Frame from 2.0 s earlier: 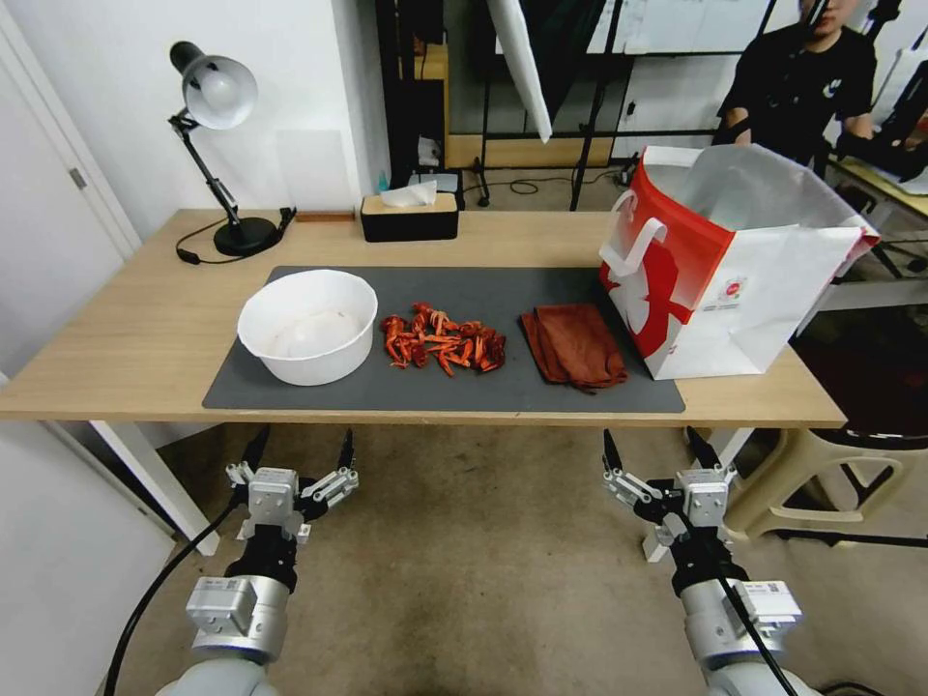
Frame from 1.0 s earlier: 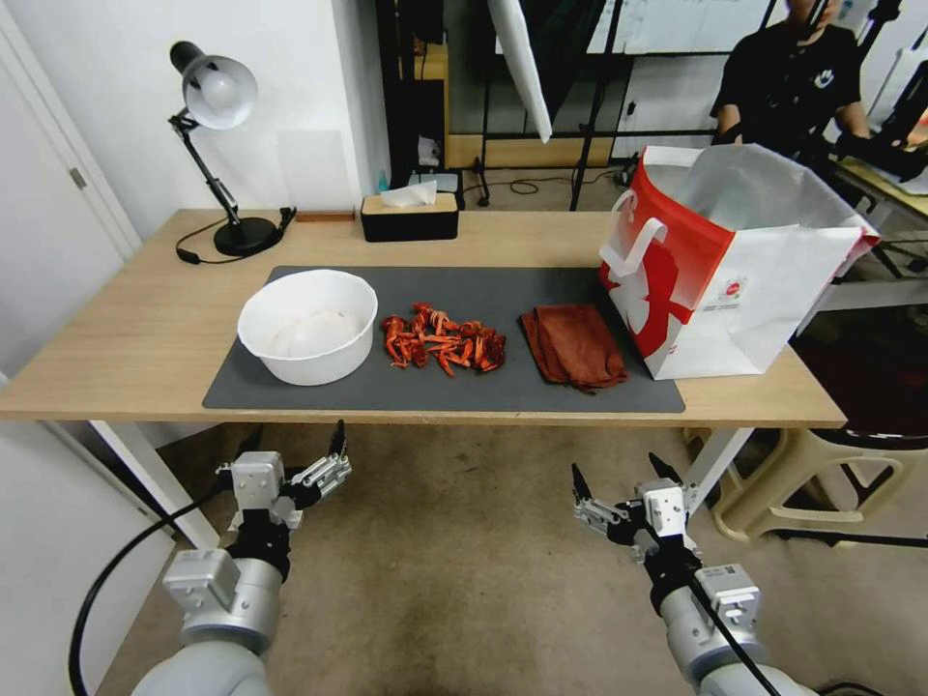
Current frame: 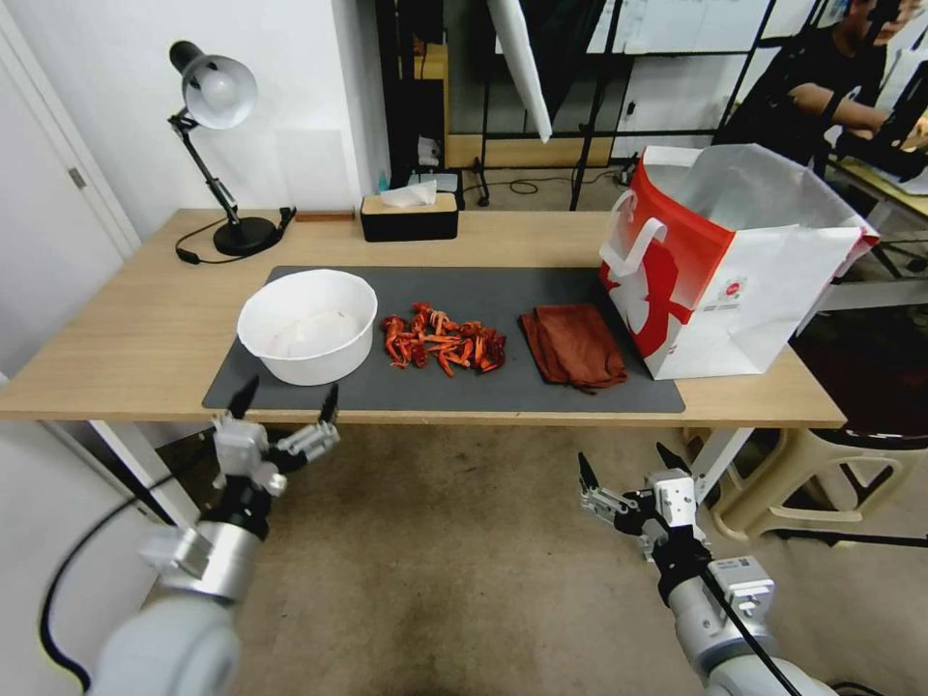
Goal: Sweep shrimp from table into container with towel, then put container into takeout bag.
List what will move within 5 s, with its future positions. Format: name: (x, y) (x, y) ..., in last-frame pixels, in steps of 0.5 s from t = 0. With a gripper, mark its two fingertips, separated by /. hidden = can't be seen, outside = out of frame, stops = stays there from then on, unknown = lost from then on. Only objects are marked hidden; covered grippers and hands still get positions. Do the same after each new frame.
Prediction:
white plastic container: (307, 326) (307, 326) (307, 326) (307, 326) (307, 326) (307, 326) (297, 319) (299, 319) (349, 407) (357, 506) (369, 492)
robot's left gripper: (259, 386)/(335, 392) (247, 317)/(311, 347) (272, 311)/(297, 369) (299, 329)/(297, 392) (298, 326)/(283, 387) (295, 339)/(280, 380) (285, 372)/(282, 379) (280, 380)/(280, 380) (307, 459)/(307, 459) (299, 535)/(299, 535) (303, 557)/(303, 558)

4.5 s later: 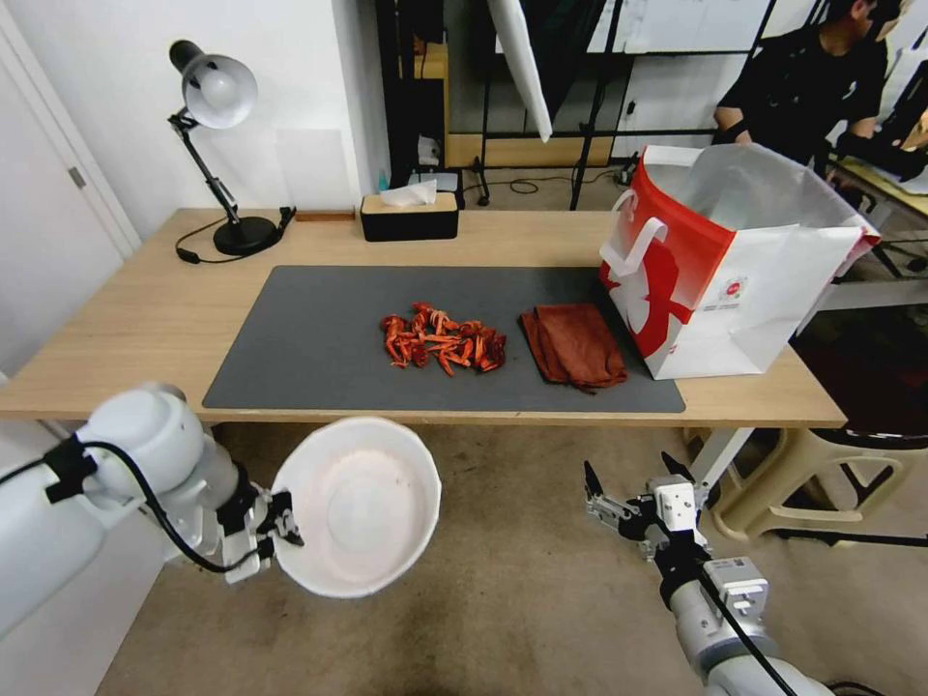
white plastic container: (357, 506) (369, 492) (382, 478) (383, 473) (383, 473) (383, 473) (382, 473) (383, 472) (383, 471) (386, 470) (408, 460)
rust-brown towel: (574, 347) (574, 347) (574, 347) (574, 347) (574, 347) (574, 347) (574, 347) (571, 342) (570, 338) (552, 309) (542, 302)
robot's left gripper: (299, 535)/(299, 535) (303, 557)/(303, 558) (343, 517)/(343, 517) (341, 510)/(341, 510) (340, 506)/(340, 506) (340, 506)/(340, 506) (338, 506)/(338, 506) (340, 506)/(339, 506) (341, 505)/(341, 505) (343, 503)/(343, 503) (362, 494)/(362, 494)
robot's right gripper: (663, 455)/(588, 463) (673, 446)/(596, 453) (668, 384)/(596, 387) (630, 339)/(568, 346) (604, 323)/(546, 332) (602, 329)/(546, 336) (603, 341)/(547, 345) (591, 350)/(559, 351) (580, 352)/(575, 352) (565, 324)/(561, 325) (556, 294)/(551, 295)

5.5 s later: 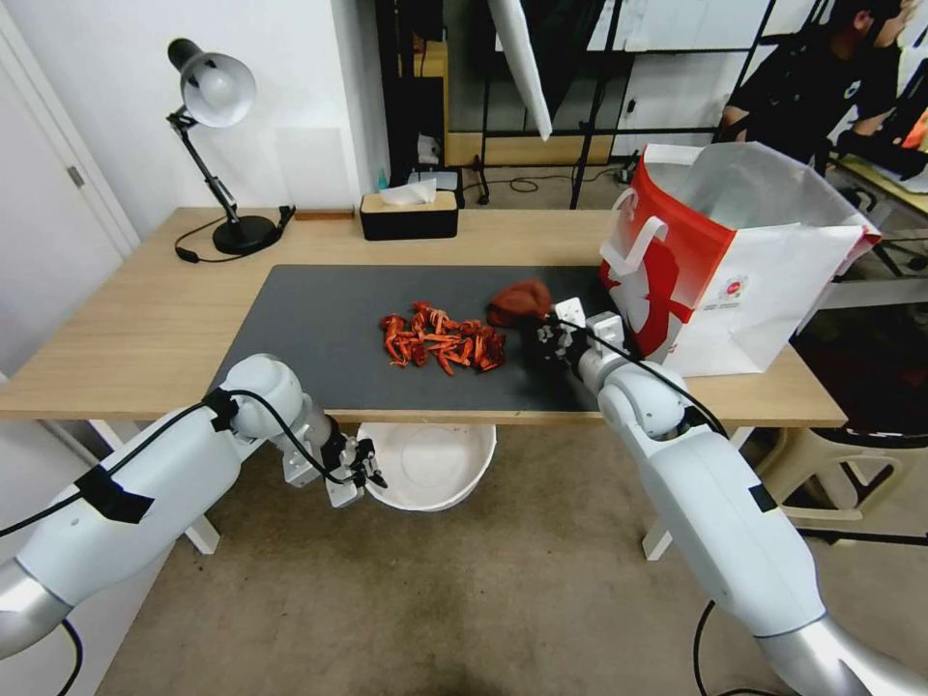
white plastic container: (426, 452) (426, 452) (423, 452) (418, 452) (418, 451) (415, 451) (410, 451) stops
pile of red shrimp: (442, 341) (434, 346) (426, 353) (420, 361) (415, 367) (413, 374) (410, 385) (408, 394) (409, 397) stops
rust-brown towel: (526, 312) (499, 332) (480, 347) (462, 360) (455, 369) (453, 377) (449, 384) (439, 391) (432, 397) (427, 400) (442, 355)
robot's left gripper: (383, 484)/(382, 484) (380, 482)/(380, 482) (377, 480)/(377, 480) (373, 478)/(373, 479) (371, 480)/(371, 480) (370, 478)/(370, 478) (365, 475)/(365, 475) stops
robot's right gripper: (543, 315)/(539, 316) (509, 346)/(505, 348) (492, 367)/(488, 369) (476, 383)/(472, 385) (470, 399)/(465, 401) (471, 407)/(467, 410) (469, 414)/(465, 417) (459, 422)/(455, 425) (453, 428)/(449, 432) (445, 432)/(441, 435) (452, 391)/(448, 394)

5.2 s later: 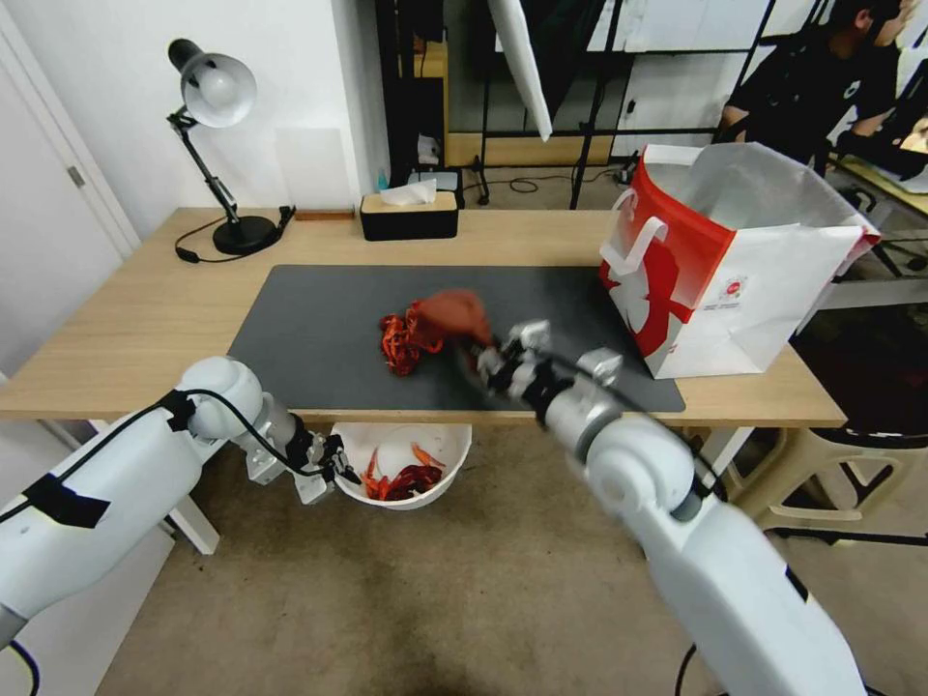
pile of red shrimp: (407, 403) (405, 405) (404, 404) (403, 403) (403, 400) (400, 400) (395, 403) (391, 410) (389, 417) (384, 423) (382, 431)
rust-brown towel: (452, 323) (526, 271) (499, 290) (460, 294) (434, 301) (422, 315) (415, 329) (407, 341) (405, 350) (405, 359) (402, 369)
robot's right gripper: (465, 354)/(461, 355) (537, 280)/(533, 280) (517, 294)/(513, 295) (475, 290)/(471, 291) (446, 314)/(442, 316) (436, 330)/(433, 332) (434, 344)/(431, 346) (423, 362)/(420, 364) (426, 369)/(423, 372) (425, 381)/(421, 384) (422, 394)/(419, 397)

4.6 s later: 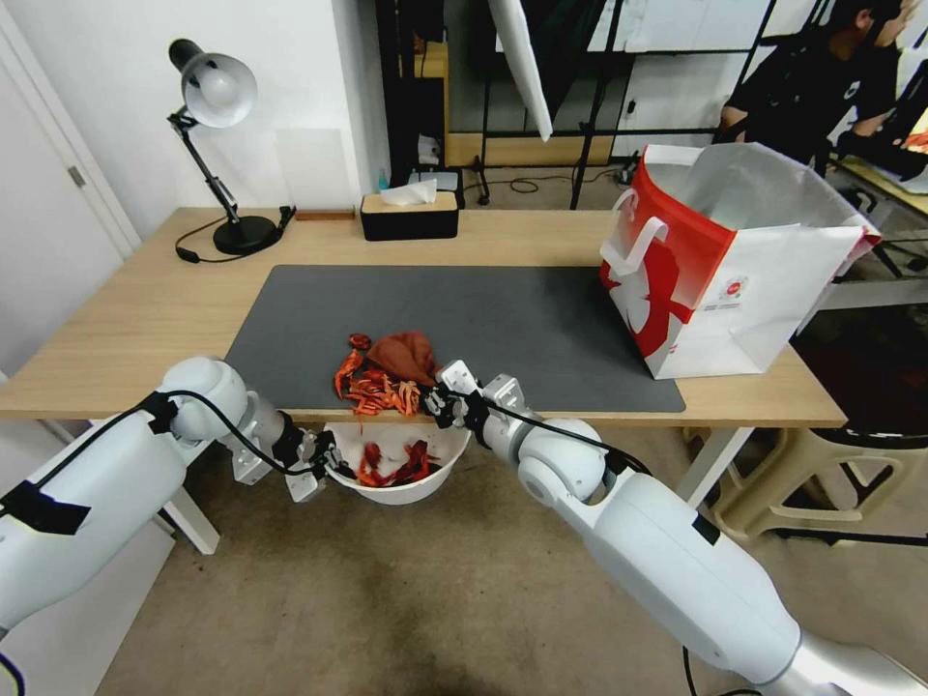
white plastic container: (397, 447) (392, 449) (389, 449) (387, 449) (384, 449) (384, 449) (380, 448) stops
pile of red shrimp: (383, 425) (381, 432) (378, 442) (377, 447) (376, 449) (378, 451) (373, 447) stops
rust-brown towel: (405, 361) (402, 371) (394, 381) (389, 389) (376, 402) (377, 328) (412, 296) (390, 313) (368, 330) (354, 348) (352, 367)
robot's left gripper: (352, 475)/(352, 475) (347, 479)/(347, 479) (343, 477)/(343, 477) (343, 476)/(343, 476) (340, 475)/(340, 475) (338, 477)/(338, 477) (332, 472)/(332, 472) (329, 470)/(329, 470) stops
robot's right gripper: (424, 384)/(421, 387) (422, 396)/(418, 399) (415, 404)/(412, 407) (411, 413)/(407, 416) (399, 415)/(395, 418) (402, 340)/(398, 342) (427, 300)/(423, 302) (401, 307)/(397, 309) (378, 342)/(375, 344) (377, 363)/(374, 366) (378, 379)/(376, 382)

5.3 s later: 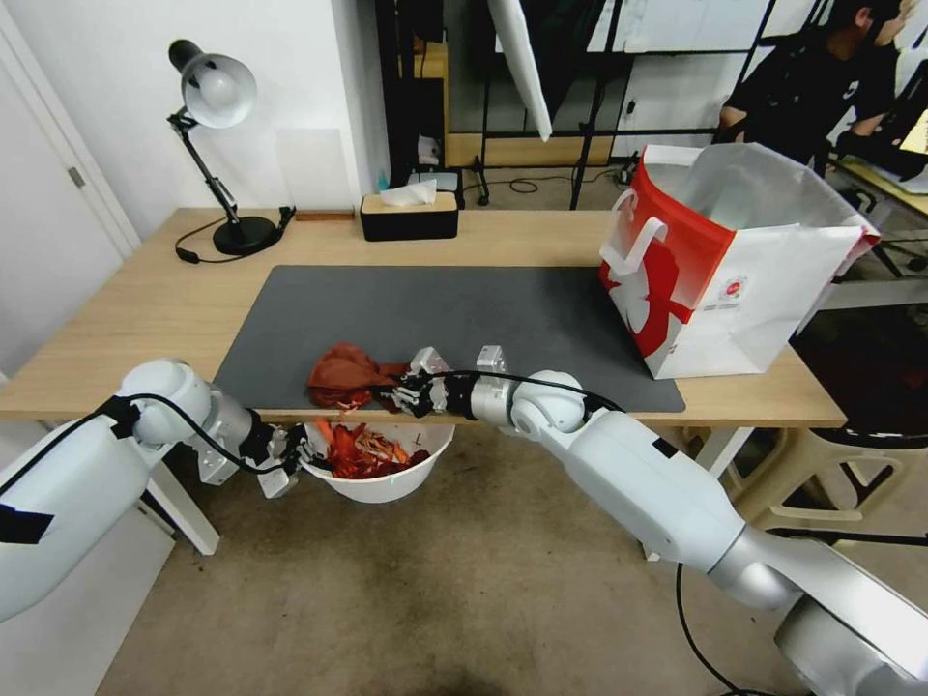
white plastic container: (377, 445) (374, 448) (373, 448) (374, 449) (380, 449) (386, 456) (389, 472) (392, 488) (391, 516) (383, 534) (378, 436)
pile of red shrimp: (367, 451) (365, 455) (367, 457) (372, 459) (379, 460) (386, 467) (389, 486) (392, 505) (392, 535) (387, 553) (383, 457)
rust-brown towel: (351, 377) (349, 391) (347, 403) (414, 334) (514, 311) (530, 337) (532, 340) stops
robot's left gripper: (328, 465)/(328, 466) (324, 470)/(324, 470) (325, 471)/(325, 471) (329, 475)/(329, 475) (336, 478)/(336, 479) (345, 479)/(345, 479) (347, 489)/(347, 489) (351, 508)/(351, 508) (342, 539)/(342, 539) (330, 575)/(330, 575) (330, 481)/(330, 481)
robot's right gripper: (377, 388)/(375, 391) (376, 402)/(374, 405) (370, 407)/(368, 410) (402, 326)/(399, 328) (539, 314)/(534, 314) (556, 328)/(522, 330) (569, 312)/(512, 318) (609, 357)/(546, 371) (614, 406)/(549, 417) (612, 420)/(547, 431) (606, 423)/(541, 434)

